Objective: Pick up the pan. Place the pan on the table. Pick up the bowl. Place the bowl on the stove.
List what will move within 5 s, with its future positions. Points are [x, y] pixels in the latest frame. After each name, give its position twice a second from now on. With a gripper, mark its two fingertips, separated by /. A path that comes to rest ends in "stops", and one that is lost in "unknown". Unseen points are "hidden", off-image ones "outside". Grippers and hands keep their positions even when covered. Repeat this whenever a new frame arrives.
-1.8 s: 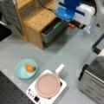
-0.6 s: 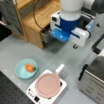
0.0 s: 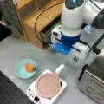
pink pan with white handle: [49, 84] [49, 84] [49, 84] [49, 84] [49, 84] [49, 84] [49, 84] [48, 84] [47, 83] [46, 83] [48, 83]
gripper: [62, 51]/[74, 59] [59, 55]/[71, 63] [57, 57]/[68, 64] [54, 60]/[65, 68] [55, 63]/[65, 71] [55, 64]/[65, 73] [55, 64]/[65, 73] [57, 66]/[63, 72] [59, 68]/[61, 70] [59, 68]/[61, 70] [62, 68]/[64, 70]

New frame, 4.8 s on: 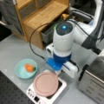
pink pan with white handle: [47, 83] [50, 82] [52, 81] [54, 78] [57, 71] [62, 63] [63, 60] [64, 60] [64, 60] stops
gripper: [60, 68]/[62, 70] [62, 66]/[65, 68] [62, 64]/[65, 65] [61, 61]/[64, 62] [65, 52]/[68, 53] [69, 47]/[71, 48] [70, 46]/[73, 47] [71, 46]/[73, 47] [71, 46]/[74, 47] [68, 46]/[77, 50] [67, 45]/[78, 50]

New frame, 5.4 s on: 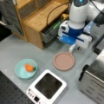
gripper: [67, 43]/[78, 49] [65, 39]/[77, 44] [62, 37]/[74, 42] [57, 38]/[71, 44] [51, 38]/[65, 45] [40, 40]/[54, 46] [31, 41]/[45, 46] [20, 44]/[33, 48] [15, 46]/[27, 51] [11, 52]/[21, 59] [11, 56]/[21, 64]

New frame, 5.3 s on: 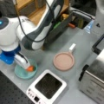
teal bowl: [26, 69] [26, 69] [26, 69] [26, 69] [26, 70] [25, 71] [25, 73] [26, 74] [27, 74] [30, 75] [33, 77]
orange toy carrot: [30, 68] [30, 68] [30, 68] [30, 68] [30, 68] [30, 70] [30, 73] [29, 78] [28, 80] [31, 82] [34, 84]
gripper: [13, 58]/[22, 66] [14, 61]/[23, 69] [14, 64]/[23, 71] [15, 65]/[24, 72] [18, 68]/[21, 71] [19, 69]/[20, 70] [19, 69]/[20, 70] [21, 70]/[21, 70] [22, 70]/[22, 70] [24, 71]/[24, 71] [30, 76]/[30, 76]

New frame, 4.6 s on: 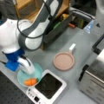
teal bowl: [30, 75] [34, 78] [37, 81] [38, 81] [38, 81] [37, 83] [42, 84] [48, 85] stops
orange toy carrot: [31, 82] [35, 85] [39, 88] [39, 89] [39, 89] [37, 90] [43, 92] [48, 91] [47, 89] [47, 87] [47, 87]
gripper: [25, 71]/[25, 72] [31, 77]/[31, 77] [32, 77]/[32, 77] [33, 78]/[33, 78] [33, 78]/[33, 78] [32, 78]/[32, 79] [37, 80]/[37, 80] [41, 80]/[41, 80] [38, 77]/[44, 82] [35, 74]/[44, 81] [36, 67]/[45, 74]

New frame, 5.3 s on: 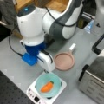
gripper: [37, 63]/[46, 71] [41, 57]/[52, 65] [43, 51]/[56, 58] [52, 41]/[64, 47] [60, 32]/[72, 38] [65, 33]/[76, 39] [66, 39]/[77, 45] [65, 41]/[75, 47] [65, 44]/[74, 50] [65, 44]/[74, 51] [65, 44]/[75, 51]

